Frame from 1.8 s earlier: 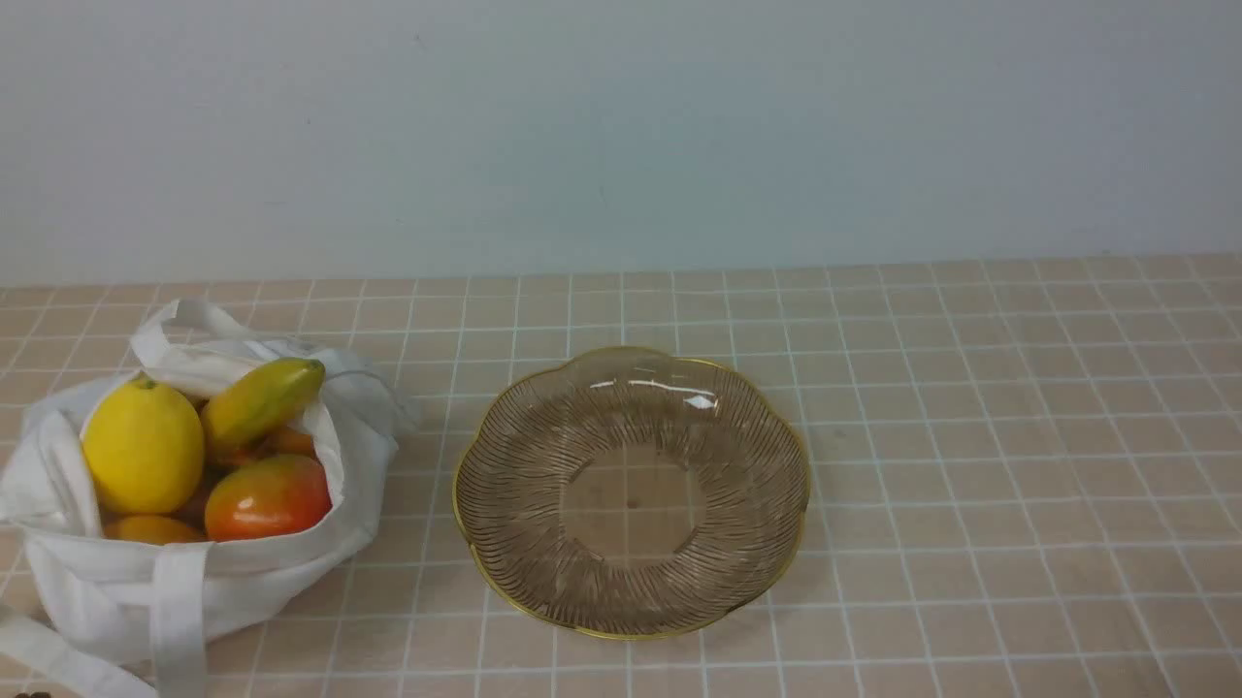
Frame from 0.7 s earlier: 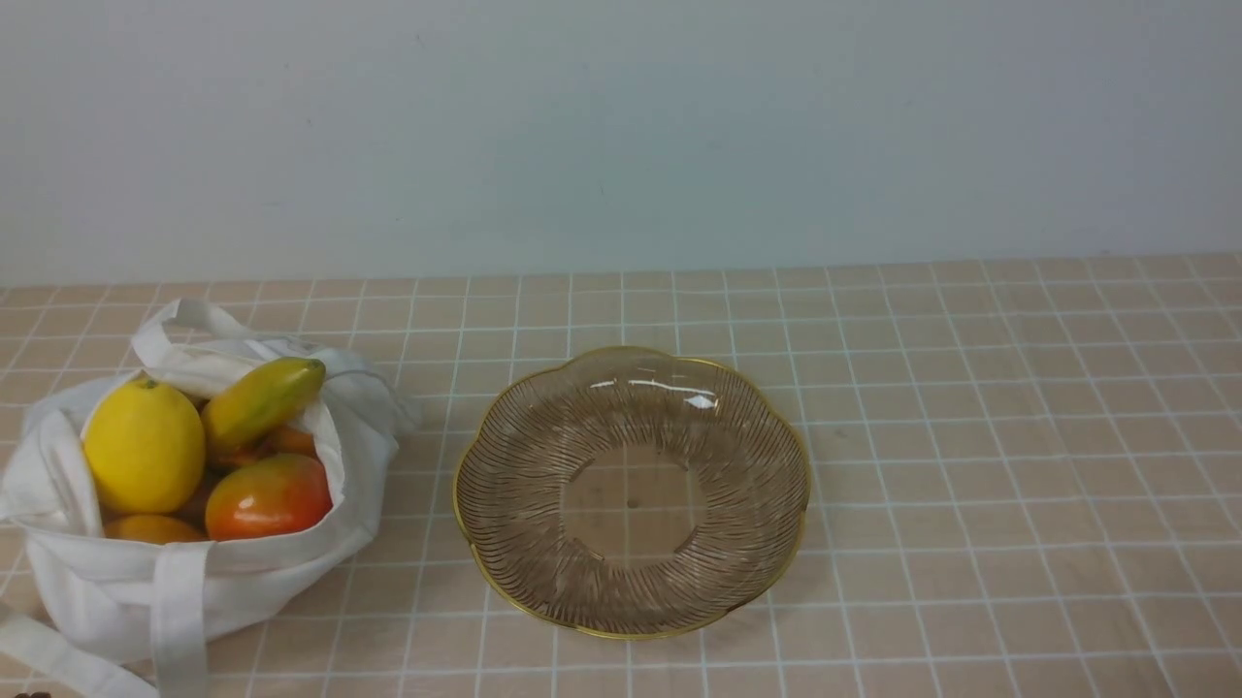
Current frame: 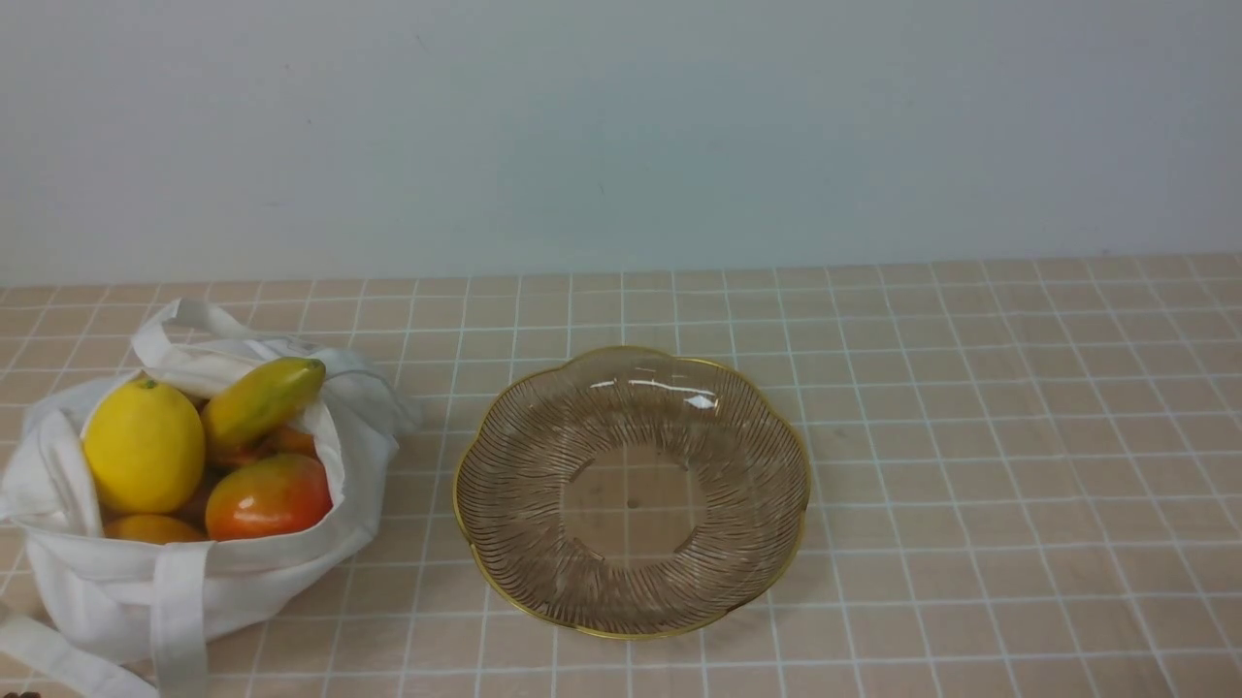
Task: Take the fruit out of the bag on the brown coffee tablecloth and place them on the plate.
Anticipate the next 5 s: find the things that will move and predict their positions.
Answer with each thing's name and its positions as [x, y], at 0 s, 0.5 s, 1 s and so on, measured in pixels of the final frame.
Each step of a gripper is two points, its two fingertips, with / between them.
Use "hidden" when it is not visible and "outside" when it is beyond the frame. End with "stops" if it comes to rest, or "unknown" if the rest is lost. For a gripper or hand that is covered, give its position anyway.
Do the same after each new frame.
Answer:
yellow banana: [245, 417] [245, 417] [245, 417] [245, 417] [245, 417] [245, 417] [218, 401] [161, 361] [174, 306] [360, 240] [577, 333]
white cloth bag: [198, 494] [198, 494] [198, 494] [198, 494] [198, 494] [198, 494] [192, 495] [184, 493] [215, 477] [238, 477] [239, 477]
yellow lemon: [144, 448] [144, 448] [144, 448] [144, 448] [144, 448] [144, 448] [135, 450] [129, 453] [195, 450] [229, 453] [241, 458]
red and green mango: [268, 502] [268, 502] [268, 502] [268, 502] [268, 502] [268, 502] [263, 500] [261, 498] [303, 525] [322, 534] [324, 533]
orange mango: [155, 545] [155, 545] [155, 545] [155, 545] [155, 545] [155, 545] [153, 545] [153, 547] [189, 548] [208, 544] [210, 543]
oblong orange-brown fruit: [283, 444] [283, 444] [283, 444] [283, 444] [283, 444] [283, 444] [274, 434] [259, 411] [290, 406] [314, 411] [314, 411]
robot's left gripper: outside outside [98, 672]/[98, 672] outside [139, 437]/[151, 438] [276, 333]/[360, 393] [274, 357]/[321, 399] [168, 243]/[208, 276] [183, 173]/[234, 192] [282, 43]/[333, 47] [585, 208]/[617, 194]

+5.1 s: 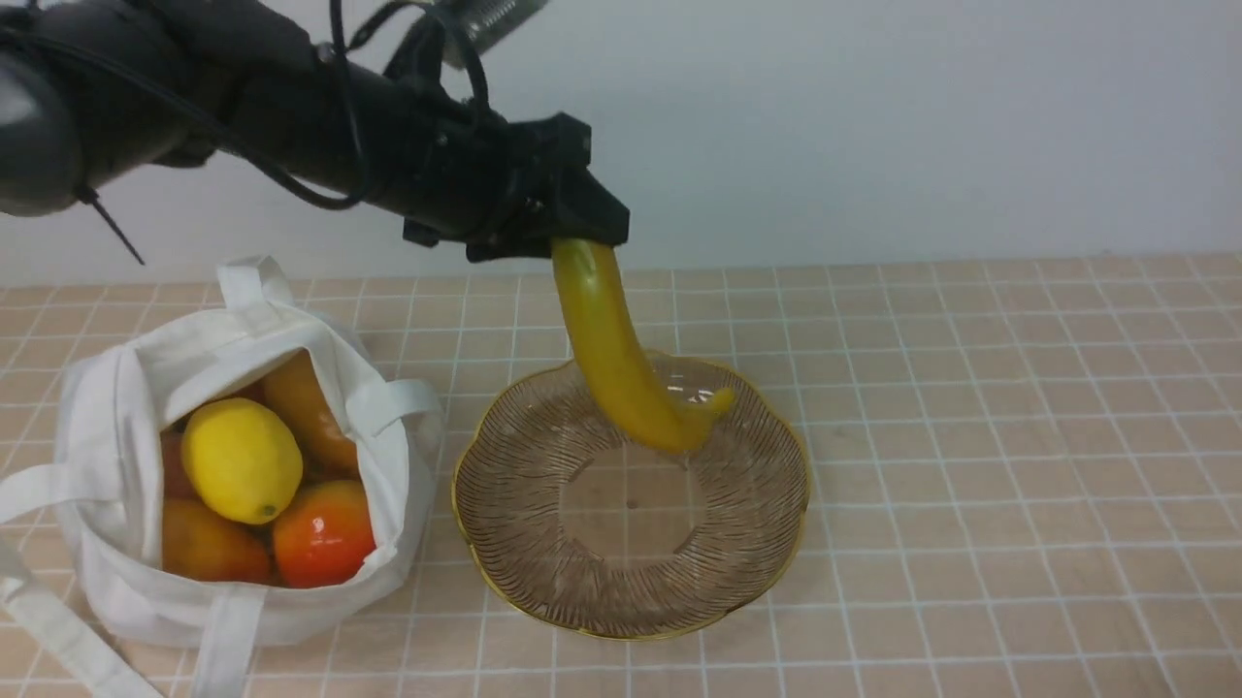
yellow banana: [621, 359] [632, 456] [637, 494] stops
robot's left gripper: [590, 240]/[621, 227] [573, 313]/[647, 286] [478, 72]/[481, 73] [336, 367]/[336, 367] [268, 494]/[268, 494] [282, 532]/[282, 532] [140, 661]/[140, 661] outside stops

